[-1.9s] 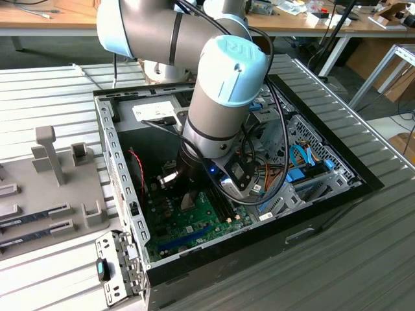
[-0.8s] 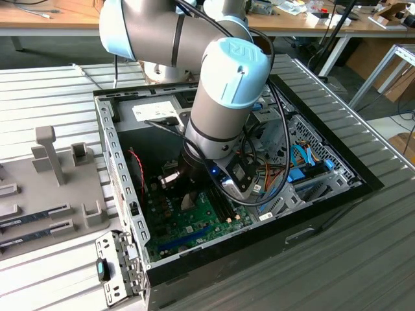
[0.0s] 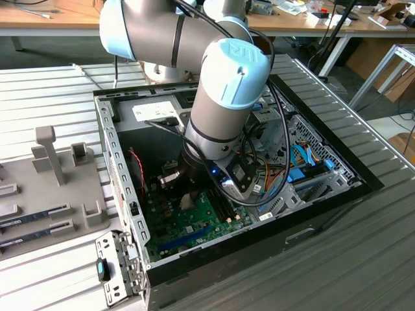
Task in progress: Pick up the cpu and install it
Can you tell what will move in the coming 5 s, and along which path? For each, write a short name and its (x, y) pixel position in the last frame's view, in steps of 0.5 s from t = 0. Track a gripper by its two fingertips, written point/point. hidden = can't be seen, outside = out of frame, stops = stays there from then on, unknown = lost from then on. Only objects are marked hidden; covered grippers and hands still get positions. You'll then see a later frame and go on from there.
gripper: (194, 197)/(180, 202) (196, 196)/(178, 202) (197, 194)/(178, 200) (197, 191)/(178, 197) (193, 192)/(183, 196) (191, 192)/(191, 192) (195, 188)/(195, 188) (201, 184)/(200, 184) (204, 180)/(204, 180) stops

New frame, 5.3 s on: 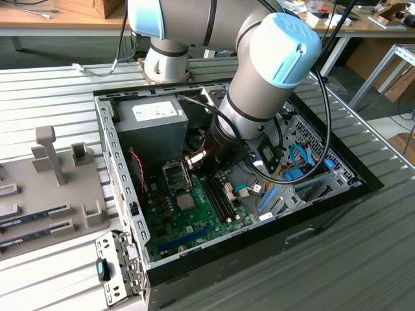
gripper: (205, 179)/(205, 179) (205, 178)/(205, 178) (206, 174)/(206, 174) (205, 170)/(205, 170) (206, 167)/(205, 167) (205, 164)/(204, 164) (203, 165)/(203, 165) (202, 163)/(202, 163) (201, 159)/(201, 159) (198, 155)/(198, 155) (195, 154)/(195, 154)

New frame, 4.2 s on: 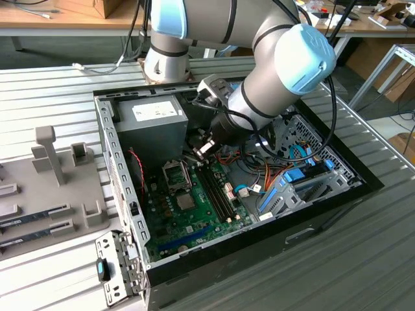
gripper: (199, 156)/(199, 157) (197, 155)/(197, 156) (194, 154)/(194, 155) (192, 154)/(192, 154) (191, 156)/(191, 156) (190, 156)/(190, 156) (189, 158)/(189, 158) (189, 159)/(189, 160) stops

